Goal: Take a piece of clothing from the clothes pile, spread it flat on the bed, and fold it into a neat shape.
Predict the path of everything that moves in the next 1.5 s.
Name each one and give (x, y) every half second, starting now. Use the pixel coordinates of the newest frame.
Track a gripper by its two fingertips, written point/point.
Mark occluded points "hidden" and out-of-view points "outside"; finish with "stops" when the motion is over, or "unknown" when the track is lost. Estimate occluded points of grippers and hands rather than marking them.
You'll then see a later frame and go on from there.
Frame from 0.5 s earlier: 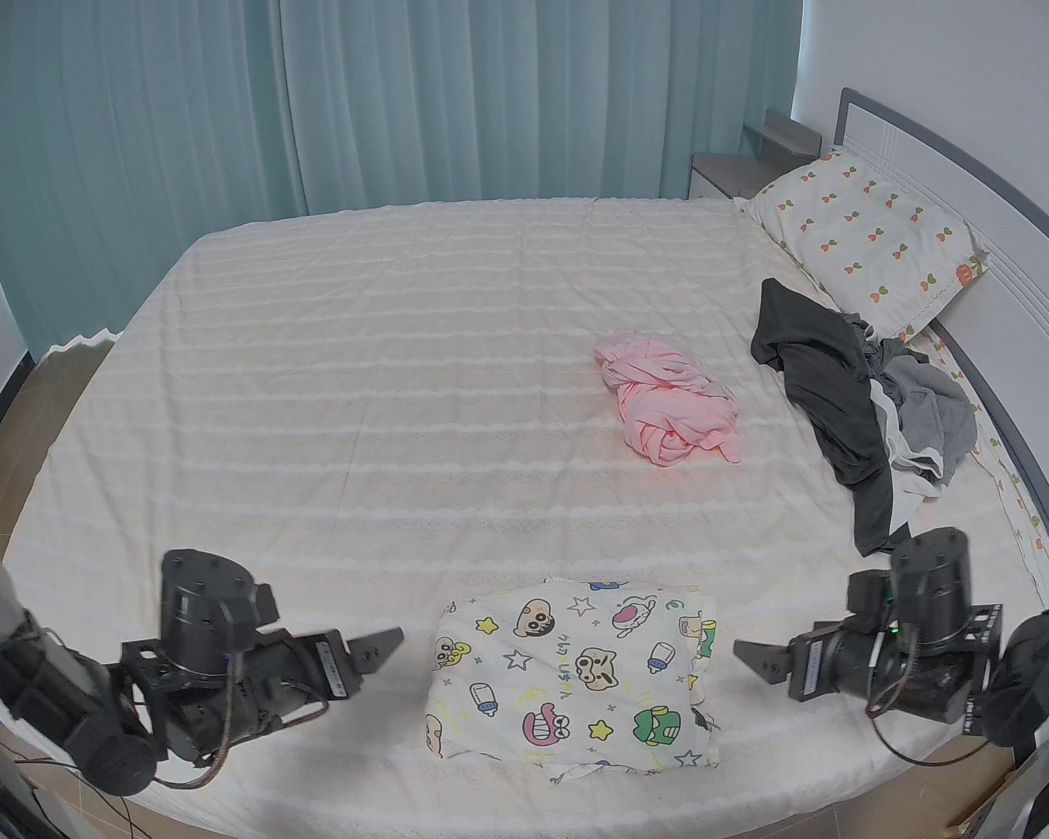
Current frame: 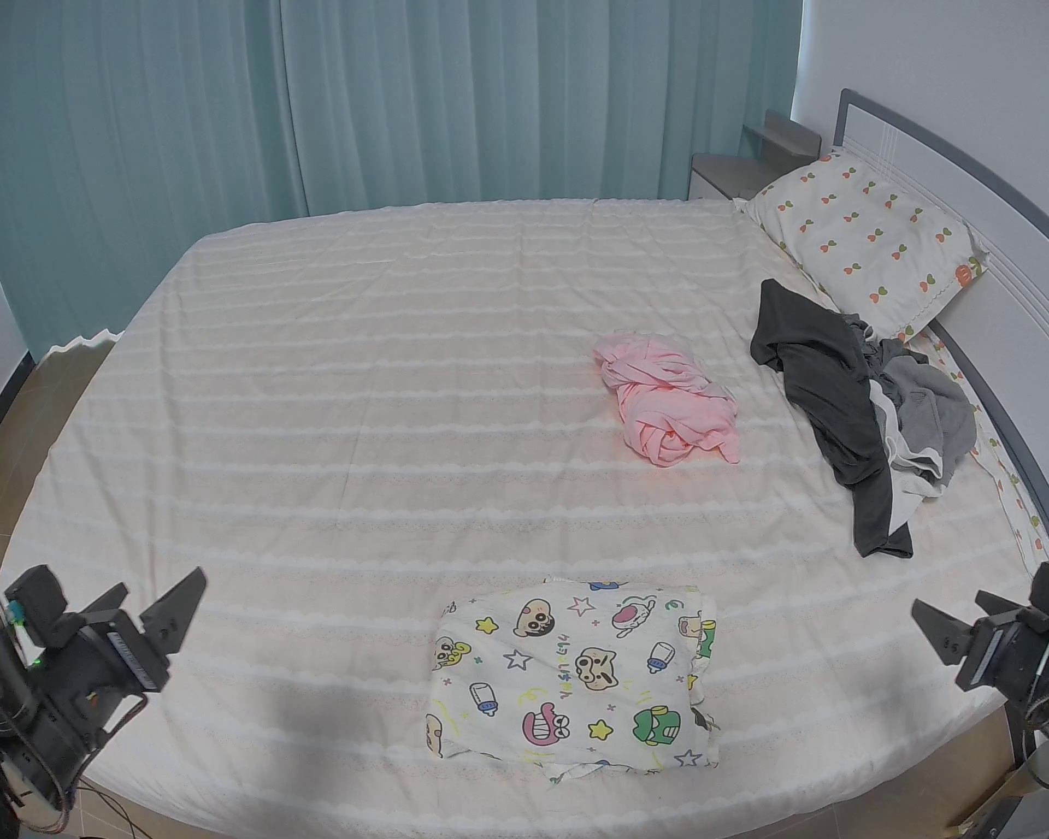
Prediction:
robot's left gripper: (127, 591)/(200, 575) outside/(15, 622) outside/(50, 684) (45, 694)/(120, 734)
robot's right gripper: (916, 604)/(977, 597) (1025, 615)/outside (984, 697)/(1040, 656) (977, 705)/(1035, 666)

